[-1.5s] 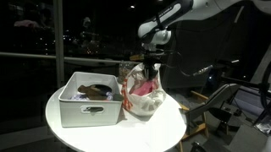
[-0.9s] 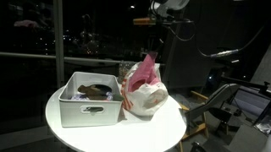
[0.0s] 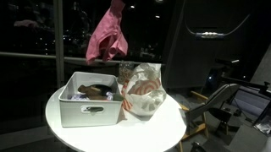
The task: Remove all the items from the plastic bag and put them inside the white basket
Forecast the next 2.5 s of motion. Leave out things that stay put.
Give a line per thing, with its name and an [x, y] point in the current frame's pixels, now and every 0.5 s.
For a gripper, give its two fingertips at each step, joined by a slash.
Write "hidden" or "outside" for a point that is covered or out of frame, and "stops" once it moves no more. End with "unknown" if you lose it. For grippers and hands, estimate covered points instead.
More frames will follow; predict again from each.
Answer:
pink cloth: [108, 37] [91, 62] [92, 85] [93, 92] stops
gripper: [115, 7]/[114, 6] [95, 35]/[94, 35] [99, 47]/[95, 45] [108, 43]/[97, 35] [142, 35]/[129, 30] [162, 50]/[149, 47]

